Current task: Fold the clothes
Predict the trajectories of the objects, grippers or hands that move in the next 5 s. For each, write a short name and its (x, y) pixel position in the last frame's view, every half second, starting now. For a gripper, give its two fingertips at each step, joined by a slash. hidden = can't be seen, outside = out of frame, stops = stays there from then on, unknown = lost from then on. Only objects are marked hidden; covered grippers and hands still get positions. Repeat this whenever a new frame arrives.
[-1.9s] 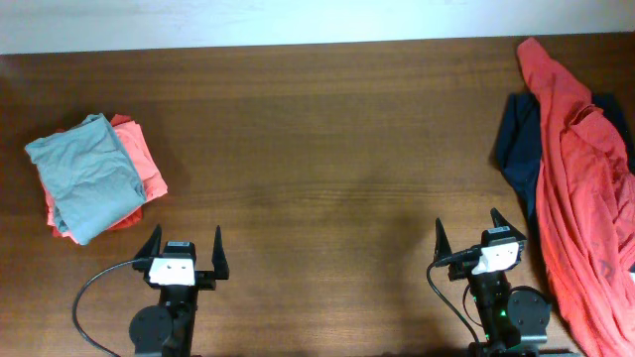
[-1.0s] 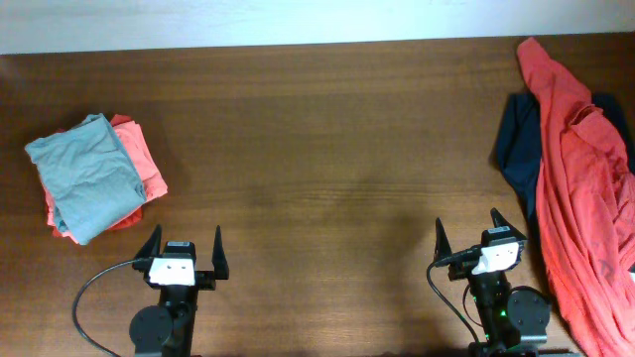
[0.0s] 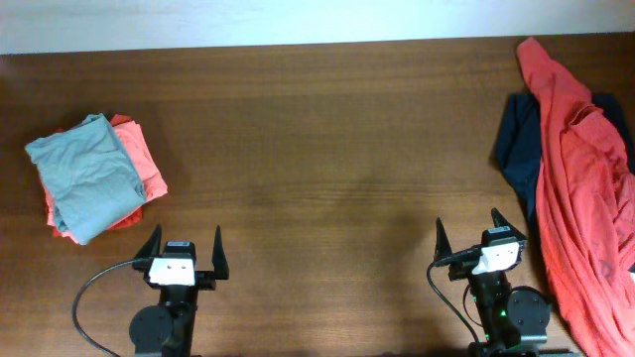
robot's left gripper: (159, 226)/(214, 227) (154, 224)/(210, 224) (150, 196)/(206, 197) (149, 182)/(205, 184) (148, 177)/(205, 178) (149, 173)/(205, 175) (149, 169)/(205, 171) (149, 168)/(205, 170) (148, 168)/(205, 169) (148, 165)/(204, 167) (147, 162)/(204, 164)
robot's right gripper: (441, 220)/(493, 211) (445, 219)/(497, 213) (453, 185)/(507, 180) (455, 134)/(509, 132) (595, 102)/outside (606, 141)/outside (610, 154)/(621, 157) (618, 123)/(618, 123) (608, 123)/outside (601, 139)/outside (607, 147)/(608, 147)

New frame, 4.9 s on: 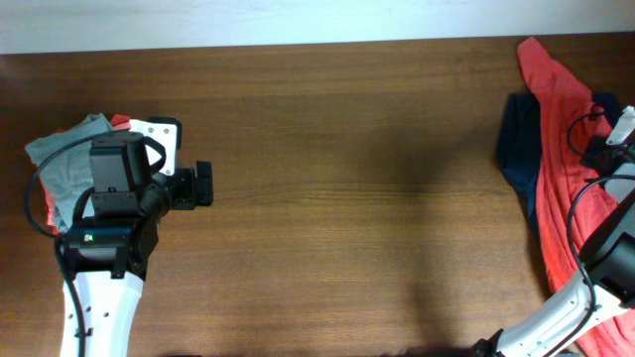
red soccer T-shirt: (587, 198) (583, 188) (520, 182) (485, 182) (474, 187) (472, 188) (472, 188) (398, 170) (348, 161) (317, 157) (317, 157)
navy blue garment: (571, 178) (571, 178) (574, 189) (575, 193) (575, 193) (575, 193) (575, 193) (561, 197) (557, 197) stops
robot's left gripper: (147, 164)/(204, 165) (147, 158)/(203, 160) (155, 160)/(209, 162) (169, 160)/(220, 163) (264, 169)/(305, 178) (319, 199)/(356, 198) (355, 194)/(355, 194) (253, 136)/(253, 136) (195, 181)/(228, 155) (257, 211)/(290, 205) (267, 210)/(284, 205)
robot's right gripper: (608, 148)/(608, 148) (586, 96)/(586, 96) (362, 116)/(364, 115) (315, 135)/(360, 115) (458, 115)/(520, 114) (486, 129)/(550, 132) stops

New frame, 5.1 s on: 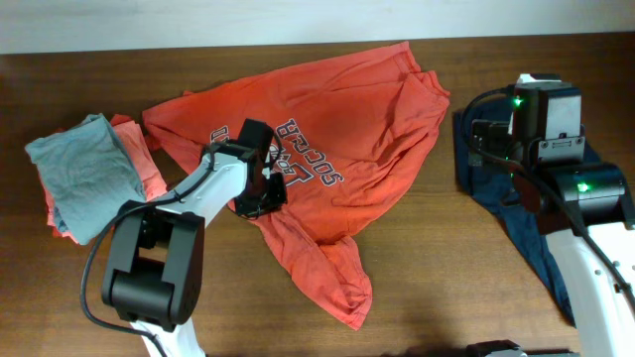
red soccer T-shirt: (317, 157) (314, 157) (312, 157) (312, 157) (312, 157) (312, 157) (312, 157) (308, 156) (302, 157) stops
robot's left gripper: (272, 210)/(277, 208) (232, 197)/(236, 195) (205, 187)/(206, 186) (275, 232)/(298, 231) (297, 263)/(324, 261) (300, 268)/(324, 264) (313, 267)/(313, 267) (278, 256)/(278, 256) (231, 279)/(231, 279) (214, 279)/(252, 264) (224, 274)/(258, 261)

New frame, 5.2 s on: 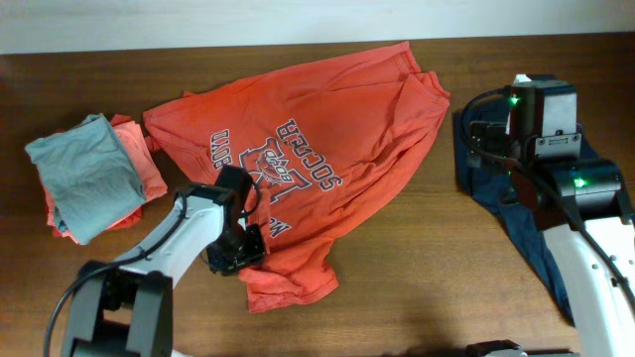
red soccer T-shirt: (302, 157) (296, 152) (289, 145) (289, 147) (289, 153) (289, 159) (295, 174) (297, 174) (297, 174) (296, 176) (298, 194)
robot's left gripper: (239, 271)/(259, 264) (219, 243)/(219, 243) (183, 235)/(183, 235) (180, 234)/(180, 234) (180, 233)/(180, 233) (180, 233)/(180, 233) (180, 230)/(180, 230) (180, 230)/(180, 230) (180, 227)/(180, 227) stops
robot's right gripper: (484, 134)/(547, 136) (476, 136)/(537, 137) (423, 140)/(471, 138) (407, 134)/(450, 131) (403, 142)/(442, 139) (421, 164)/(422, 164) (435, 161)/(461, 161) (447, 188)/(474, 190) (421, 186)/(442, 185) (425, 174)/(425, 174) (439, 196)/(448, 196)

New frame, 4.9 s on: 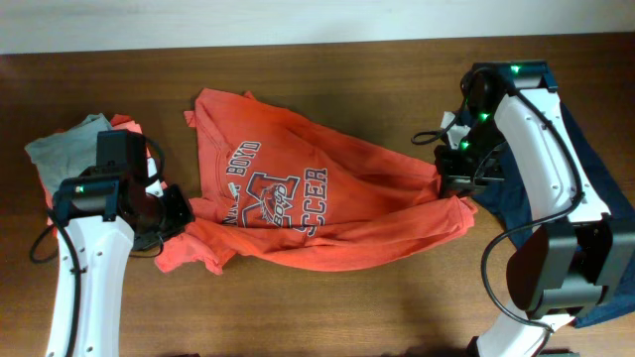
red soccer T-shirt: (298, 193) (301, 194) (301, 194) (301, 194) (296, 176) (298, 173) stops
robot's right gripper: (442, 199)/(446, 199) (439, 150)/(457, 150) (431, 171)/(461, 171) (424, 200)/(435, 200) (404, 138)/(428, 136) (411, 138)/(450, 140) (449, 152)/(494, 161) (378, 226)/(414, 223) (372, 214)/(404, 217) (382, 214)/(400, 216) (389, 210)/(389, 210)

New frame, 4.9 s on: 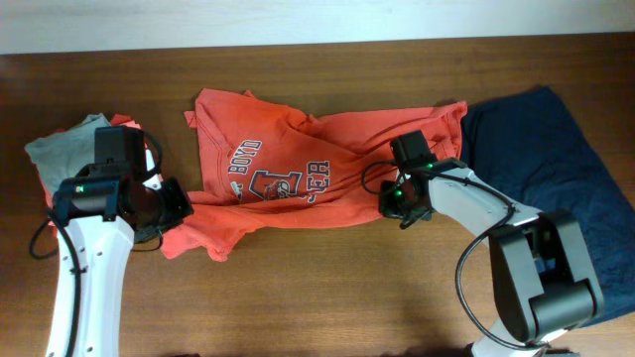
robot's right gripper: (387, 210)/(392, 211) (406, 233)/(407, 233) (432, 215)/(433, 215) (455, 218)/(455, 218) (438, 171)/(438, 171) (391, 210)/(412, 199) (410, 207)/(436, 203) (433, 213)/(456, 218) (421, 208)/(446, 213) (415, 191)/(440, 196) (424, 197)/(425, 197)

